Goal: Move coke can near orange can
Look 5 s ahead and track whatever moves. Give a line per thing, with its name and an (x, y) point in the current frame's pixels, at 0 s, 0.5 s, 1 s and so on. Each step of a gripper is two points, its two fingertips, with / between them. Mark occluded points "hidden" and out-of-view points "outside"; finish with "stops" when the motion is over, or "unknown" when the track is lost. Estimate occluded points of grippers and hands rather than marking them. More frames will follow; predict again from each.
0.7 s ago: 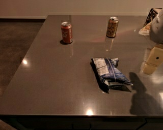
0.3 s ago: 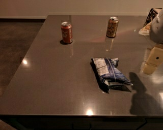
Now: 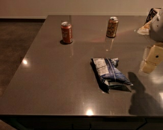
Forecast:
robot gripper: (142, 73)/(138, 32) (126, 67)/(124, 30) (103, 61)/(109, 28) (82, 55)/(95, 26) (69, 50)/(84, 24) (66, 47)/(83, 23) (63, 45)/(82, 22) (59, 42)/(79, 21) (54, 39)/(77, 20) (51, 38)/(75, 19) (52, 36)/(75, 20)

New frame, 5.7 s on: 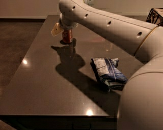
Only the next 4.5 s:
red coke can: (67, 33) (67, 32) (70, 30) (78, 27) (87, 25) (94, 23) (101, 24) (104, 27) (107, 29) (108, 31)
robot gripper: (53, 35)/(74, 21) (60, 32)/(72, 24) (63, 29)/(75, 22) (72, 26)/(84, 20) (81, 23)/(92, 17) (88, 21)/(100, 15) (94, 22)/(106, 16) (99, 25)/(110, 19) (101, 27)/(112, 21) (103, 29)/(113, 23)

